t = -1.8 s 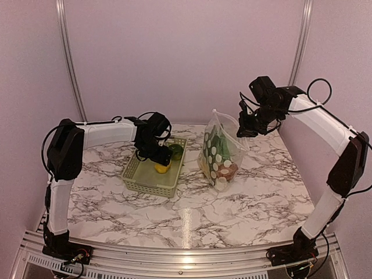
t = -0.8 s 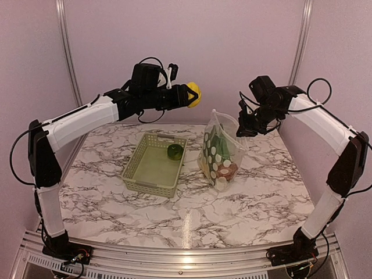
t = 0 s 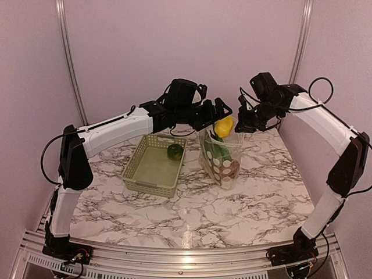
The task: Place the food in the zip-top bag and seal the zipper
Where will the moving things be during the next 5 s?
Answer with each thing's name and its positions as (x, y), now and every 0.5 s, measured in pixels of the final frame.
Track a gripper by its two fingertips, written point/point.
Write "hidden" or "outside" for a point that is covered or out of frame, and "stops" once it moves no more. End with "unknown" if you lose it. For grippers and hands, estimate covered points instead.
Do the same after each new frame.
yellow lemon: (223, 127) (221, 156) (221, 162) stops
green and yellow citrus fruit: (175, 152) (175, 152) (175, 152) (175, 152) (175, 152) (175, 152) (175, 152) (172, 151) (178, 136) (198, 119) (220, 132)
robot's left gripper: (214, 122)/(231, 113) (197, 104)/(215, 94) (162, 125)/(182, 117) (155, 141)/(175, 135) (156, 149)/(174, 143) (162, 153)/(179, 146) (165, 154)/(180, 147) (169, 157)/(181, 151) (164, 139)/(175, 133) (197, 114)/(209, 109) (212, 123)/(231, 119)

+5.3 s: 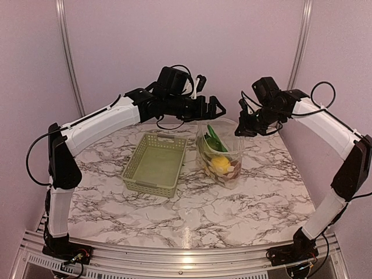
yellow lemon: (220, 164) (221, 164) (222, 162) (231, 154) (241, 143) (244, 138) (244, 137) (245, 137) (243, 136) (232, 140) (219, 148)
green and yellow citrus fruit: (213, 146) (213, 146) (215, 144) (225, 141) (243, 134) hidden hidden hidden hidden hidden hidden
clear zip-top bag with white dots: (220, 152) (220, 151) (222, 150) (227, 150) (231, 151) (230, 151) (230, 151) (230, 151) (230, 151) (221, 159) (211, 168)
brown potato: (230, 170) (231, 169) (233, 167) (238, 161) (245, 154) (246, 151) (246, 151) (246, 151) (246, 150) (238, 155) (229, 164)
orange-yellow corn cob: (207, 167) (207, 167) (208, 166) (212, 164) (216, 161) (217, 160) (217, 160) (217, 160) (218, 160) (209, 169) (198, 180)
green cucumber: (218, 142) (218, 142) (218, 140) (222, 143) (226, 146) (227, 145) (227, 145) (227, 145) (227, 145) (220, 153) (210, 163)
green and white bok choy: (213, 158) (214, 157) (215, 157) (221, 155) (228, 153) (228, 153) (228, 153) (228, 153) (229, 153) (220, 161) (209, 171)
robot's left gripper: (205, 115)/(224, 112) (181, 128)/(198, 126) (195, 149)/(208, 147) (200, 148)/(212, 145) (197, 149)/(208, 146) (185, 146)/(199, 144) (136, 116)/(157, 111) (137, 126)/(152, 120) (136, 127)/(151, 123) (140, 126)/(153, 122) (144, 136)/(156, 132)
robot's right gripper: (235, 134)/(235, 134) (236, 131)/(236, 131) (235, 120)/(239, 121) (213, 127)/(219, 128) (225, 114)/(230, 115) (257, 129)/(262, 130) (258, 124)/(268, 128) (251, 134)/(261, 139) (243, 129)/(250, 134) (244, 137)/(249, 142) (215, 147)/(222, 151)

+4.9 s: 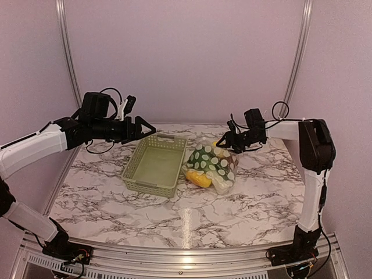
yellow lemon: (219, 147) (221, 157) (225, 158) (225, 158) (218, 162) stops
clear zip-top bag with white dots: (211, 167) (209, 175) (214, 177) (215, 177) (210, 178) stops
green plastic basket: (155, 164) (153, 165) (153, 165) (152, 166) (147, 163) stops
brown potato: (229, 162) (228, 174) (232, 177) (232, 177) (228, 180) stops
orange-yellow corn cob: (198, 178) (195, 188) (196, 188) (196, 189) (192, 191) stops
green cucumber: (210, 162) (210, 171) (216, 175) (216, 175) (212, 176) stops
green and white bok choy: (209, 170) (208, 178) (211, 181) (212, 181) (207, 182) stops
robot's left gripper: (144, 135)/(156, 131) (170, 143)/(183, 142) (193, 175)/(207, 180) (191, 180)/(205, 184) (183, 178)/(198, 183) (179, 176)/(194, 181) (173, 150)/(191, 154) (173, 161)/(189, 165) stops
robot's right gripper: (217, 146)/(223, 150) (221, 162)/(229, 168) (237, 152)/(245, 158) (233, 155)/(241, 160) (224, 165)/(231, 169) (231, 173)/(233, 174) (236, 138)/(236, 138) (237, 163)/(243, 166) (228, 170)/(231, 172) (228, 155)/(229, 155) (223, 161)/(230, 165)

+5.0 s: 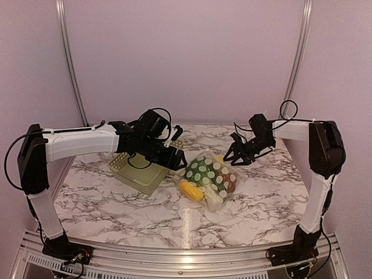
yellow lemon: (219, 163) (219, 163) (219, 160) (216, 150) (203, 153) (202, 158) (201, 171) (202, 173) (205, 175) (210, 178) (210, 180)
clear zip-top bag with white dots: (209, 179) (209, 179) (208, 173) (205, 167) (198, 169) (196, 173) (191, 183) (190, 185) (191, 187) (194, 189) (195, 189)
brown potato: (228, 182) (228, 182) (226, 175) (222, 168) (215, 172) (213, 175) (201, 191) (203, 195) (205, 196) (207, 200) (207, 202)
orange-yellow corn cob: (191, 191) (191, 191) (190, 189) (188, 184) (184, 189) (181, 191) (166, 195) (167, 195) stops
green cucumber: (211, 177) (211, 177) (210, 173) (206, 169) (199, 174) (197, 177) (188, 187) (191, 190) (193, 189) (196, 188) (197, 190)
green and white bok choy: (205, 183) (205, 183) (204, 179) (200, 174) (193, 179) (191, 181) (180, 189) (180, 192) (181, 193) (183, 194) (184, 196)
robot's left gripper: (171, 161)/(186, 166) (171, 161)/(187, 165) (171, 159)/(187, 163) (163, 139)/(182, 136) (163, 133)/(186, 129) (162, 136)/(185, 132) (169, 139)/(191, 134) (173, 151)/(194, 146) (187, 160)/(193, 158) (192, 162)/(196, 161) (193, 160)/(197, 159)
robot's right gripper: (224, 160)/(231, 164) (221, 166)/(221, 166) (220, 135)/(220, 135) (196, 147)/(196, 147) (186, 160)/(186, 160) (185, 161)/(185, 161) (179, 147)/(179, 147) (179, 158)/(179, 158) (180, 162)/(180, 162) (216, 124)/(223, 124) (222, 164)/(234, 166)

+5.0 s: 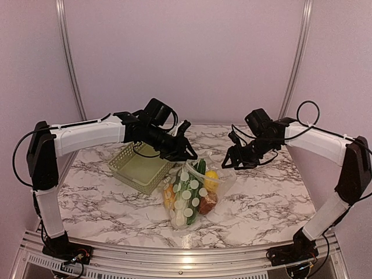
yellow lemon: (210, 180) (211, 170) (211, 151) (206, 155) (209, 156) (212, 157) (215, 158) stops
clear zip-top bag with white dots: (195, 189) (200, 178) (210, 154) (208, 156) (211, 155) (214, 155) (216, 154) stops
brown potato: (208, 202) (214, 191) (225, 168) (224, 170) (226, 169) (228, 169) (230, 169) stops
green cucumber: (197, 190) (201, 174) (208, 143) (206, 143) (207, 143) stops
green and white bok choy: (184, 196) (191, 183) (205, 156) (205, 157) (206, 157) stops
robot's left gripper: (193, 160)/(197, 158) (187, 158)/(198, 154) (173, 143)/(194, 141) (171, 140)/(187, 138) (187, 140)/(187, 140) (189, 142)/(189, 142) (193, 141)/(193, 141) (196, 144)/(196, 144) stops
robot's right gripper: (222, 167)/(234, 168) (224, 165)/(224, 165) (211, 135)/(211, 135) (207, 130)/(207, 130) (207, 130)/(209, 131) (258, 122)/(270, 129) (275, 123)/(287, 130) (282, 125)/(294, 134) (279, 126)/(287, 133) (277, 130)/(280, 133) (276, 107)/(286, 116)

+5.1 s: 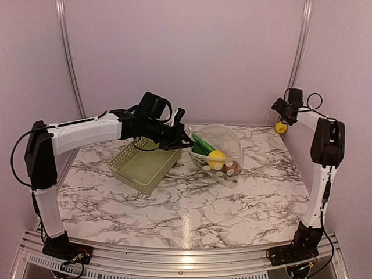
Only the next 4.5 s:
robot's left gripper: (193, 145)/(193, 145) (193, 148)/(193, 148) (194, 149)/(194, 149) (195, 150)/(195, 150) (198, 148)/(198, 148) (198, 149)/(198, 149) (198, 150)/(198, 150) (195, 150)/(195, 150) (190, 152)/(190, 152) (190, 153)/(190, 153)
robot's right gripper: (275, 107)/(287, 118) (278, 115)/(288, 127) (278, 127)/(288, 140) (278, 120)/(287, 133) (276, 120)/(284, 134) (277, 128)/(285, 142) (276, 125)/(281, 137) (276, 130)/(277, 133) (285, 129)/(285, 129) (280, 108)/(288, 119)

